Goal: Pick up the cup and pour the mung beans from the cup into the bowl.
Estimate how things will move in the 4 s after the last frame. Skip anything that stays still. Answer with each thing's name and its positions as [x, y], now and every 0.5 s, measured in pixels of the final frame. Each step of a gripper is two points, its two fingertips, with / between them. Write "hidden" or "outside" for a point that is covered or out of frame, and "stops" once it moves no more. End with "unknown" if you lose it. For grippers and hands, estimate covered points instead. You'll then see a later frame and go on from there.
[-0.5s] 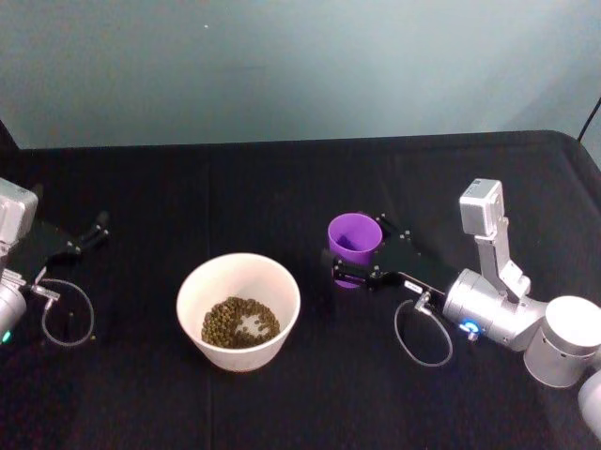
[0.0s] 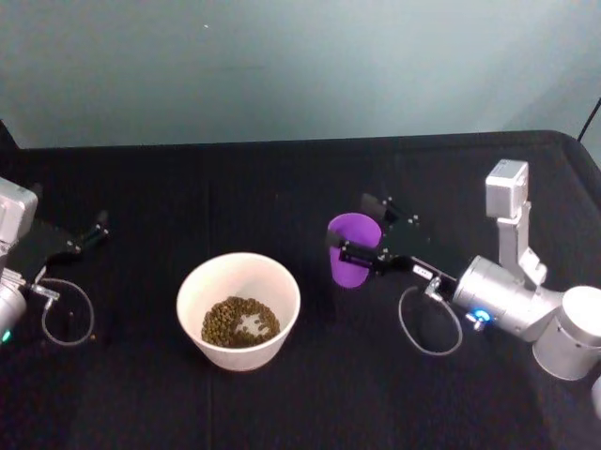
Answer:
robot's right gripper: [329, 238]/[362, 204] [361, 187]/[403, 166] [404, 164]/[459, 149] [420, 178]/[477, 163] stops

